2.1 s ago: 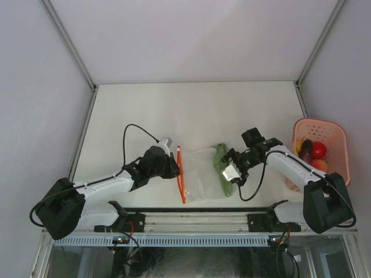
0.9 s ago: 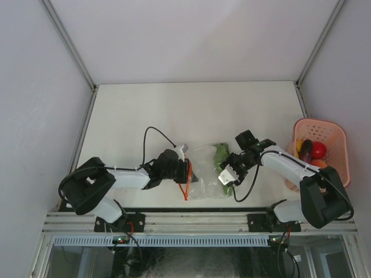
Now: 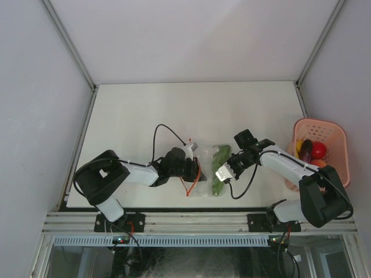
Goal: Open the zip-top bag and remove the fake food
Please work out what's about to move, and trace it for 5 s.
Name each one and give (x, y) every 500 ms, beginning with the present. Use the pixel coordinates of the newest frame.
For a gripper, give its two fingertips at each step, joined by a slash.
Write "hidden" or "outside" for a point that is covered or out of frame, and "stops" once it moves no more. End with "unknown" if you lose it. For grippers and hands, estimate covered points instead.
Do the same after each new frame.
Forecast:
clear zip-top bag with orange zipper: (206, 170) (207, 170) (209, 171) (209, 171) (209, 171) (209, 172) (207, 173) (206, 175) (204, 176) stops
green fake leafy vegetable: (221, 169) (221, 169) (221, 170) (221, 169) (221, 169) (220, 169) (219, 170) (217, 172) (215, 173) stops
robot's left gripper: (205, 179)/(206, 179) (210, 177)/(214, 177) (213, 178)/(214, 178) (212, 183)/(214, 184) (211, 188)/(214, 188) (215, 187)/(215, 187) (217, 187)/(217, 187) (210, 196)/(210, 196) (209, 197)/(209, 197) (210, 196)/(210, 196) (202, 198)/(204, 199)
robot's right gripper: (222, 172)/(222, 172) (222, 172)/(222, 171) (227, 179)/(218, 168) (222, 175)/(221, 173) (221, 174)/(220, 173) (226, 180)/(218, 168) (224, 181)/(216, 170) (218, 176)/(217, 174) (223, 186)/(211, 170) (218, 189)/(209, 180) (215, 187)/(210, 181)

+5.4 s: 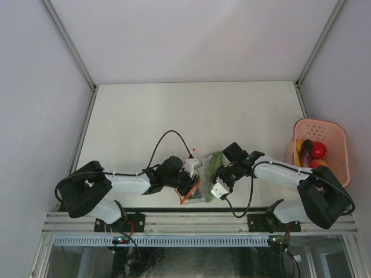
clear zip-top bag with orange zipper: (202, 178) (201, 178) (201, 177) (200, 176) (195, 173) (192, 172) (190, 172) (191, 173) (193, 173) (196, 173) (197, 173)
green fake leafy vegetable: (214, 175) (214, 174) (214, 173) (212, 170) (207, 166) (203, 165) (201, 167) (201, 168) (203, 169) stops
robot's left gripper: (197, 192)/(202, 196) (201, 196)/(202, 197) (199, 200)/(199, 200) (199, 197)/(199, 198) (198, 196)/(198, 196) (195, 190)/(199, 193) (184, 183)/(191, 186) (182, 177)/(190, 179) (190, 172)/(198, 173) (196, 171)/(203, 170) (198, 171)/(203, 170)
robot's right gripper: (215, 186)/(210, 182) (215, 185)/(211, 181) (215, 183)/(211, 178) (211, 179)/(209, 174) (208, 171)/(207, 167) (202, 168)/(202, 168) (209, 171)/(208, 159) (206, 157)/(213, 149) (205, 159)/(209, 156) (205, 159)/(206, 158) (204, 159)/(205, 159)

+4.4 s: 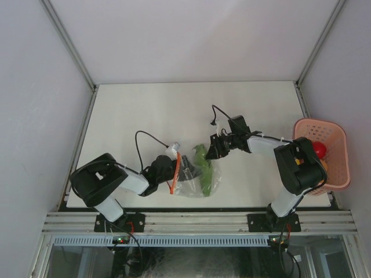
clear zip-top bag with orange zipper: (196, 173) (197, 173) (198, 172) (195, 170) (188, 171) (186, 172) (189, 175) (188, 177) (182, 178) (180, 173) (181, 164)
green fake leafy vegetable: (204, 169) (204, 169) (205, 170) (201, 168) (196, 168) (194, 169) (197, 172) (196, 174) (190, 175) (190, 169) (193, 158)
robot's left gripper: (194, 172)/(202, 171) (197, 171)/(203, 169) (202, 169)/(204, 168) (200, 166)/(200, 166) (195, 166)/(195, 166) (192, 168)/(192, 168) (192, 174)/(195, 174) (198, 173)/(198, 173) (187, 176)/(187, 176) (185, 167)/(185, 167) (189, 161)/(189, 161)
robot's right gripper: (205, 159)/(207, 158) (204, 159)/(205, 159) (203, 159)/(204, 158) (204, 158)/(209, 155) (205, 158)/(206, 158) (205, 160)/(205, 159) (204, 161)/(204, 161) (205, 162)/(205, 162) (208, 157)/(208, 157) (208, 169)/(206, 151) (206, 170)/(203, 152)

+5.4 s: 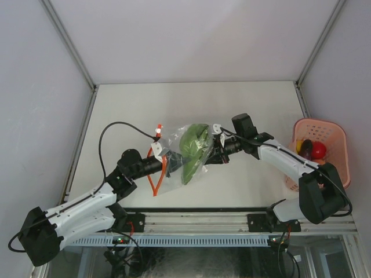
clear zip-top bag with orange zipper: (181, 157) (183, 149) (183, 143) (187, 150) (190, 152) (192, 156) (192, 158) (192, 157) (193, 157) (188, 150) (185, 147)
green fake leafy vegetable: (195, 150) (187, 143) (180, 136) (185, 146) (188, 150) (190, 154) (193, 156) (193, 155) (194, 155) (189, 148) (186, 145)
robot's left gripper: (190, 158)/(190, 158) (185, 155)/(185, 155) (181, 148)/(181, 148) (186, 157)/(186, 157) (184, 159)/(193, 159) (187, 166)/(197, 165) (191, 166)/(197, 164) (190, 163)/(195, 161) (196, 164)/(200, 162) (191, 155)/(191, 155) (190, 158)/(191, 158)
robot's right gripper: (202, 163)/(202, 162) (207, 147)/(207, 147) (213, 137)/(213, 136) (209, 147)/(209, 146) (210, 151)/(211, 150) (209, 153)/(209, 153) (202, 156)/(202, 156) (200, 160)/(200, 160) (201, 164)/(202, 164) (206, 158)/(206, 158) (208, 144)/(208, 144)

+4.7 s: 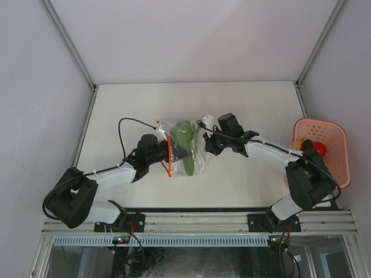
clear zip-top bag with orange zipper: (185, 147) (185, 148) (187, 152) (188, 161) (189, 145) (186, 123) (190, 116) (191, 113) (184, 106) (197, 105) (211, 111)
green fake leafy vegetable: (185, 144) (187, 146) (187, 150) (186, 160) (187, 143) (182, 121) (187, 117) (188, 114) (177, 110) (185, 120) (201, 149)
robot's left gripper: (189, 154)/(190, 154) (188, 158)/(189, 158) (188, 158)/(189, 157) (185, 172)/(186, 171) (188, 157)/(190, 156) (186, 138)/(188, 140) (195, 135)/(197, 137) (197, 132)/(198, 134) (182, 125)/(184, 127) (187, 136)/(188, 138) (200, 166)/(201, 166)
robot's right gripper: (205, 150)/(205, 150) (214, 138)/(214, 138) (220, 131)/(220, 130) (226, 125)/(226, 124) (211, 167)/(210, 144) (214, 148)/(220, 133) (211, 137)/(213, 126) (209, 123)/(209, 122) (208, 110)/(208, 109) (224, 104)/(224, 104) (233, 110)/(234, 110)

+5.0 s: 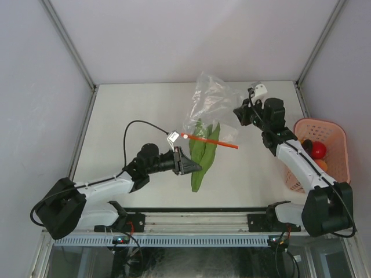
clear zip-top bag with orange zipper: (212, 112) (215, 122) (211, 131) (208, 139) stops
green fake leafy vegetable: (203, 152) (194, 156) (190, 136) (186, 115) (197, 111) (204, 108) (220, 103) (287, 110) (348, 125) (311, 144) (308, 147)
robot's left gripper: (200, 167)/(201, 167) (191, 172)/(192, 172) (188, 154)/(189, 155) (193, 132)/(195, 134) (206, 127)/(208, 129) (210, 130)/(211, 132) (187, 132)/(195, 141) (159, 145)/(170, 154) (164, 153)/(175, 160) (162, 153)/(173, 160) (161, 152)/(173, 156)
robot's right gripper: (235, 110)/(235, 110) (234, 121)/(239, 120) (234, 119)/(245, 111) (214, 158)/(212, 140) (205, 154)/(205, 144) (207, 148)/(207, 146) (221, 140)/(222, 136) (307, 131)/(313, 130) (336, 157)/(343, 157) (320, 160)/(341, 160) (286, 145)/(307, 133)

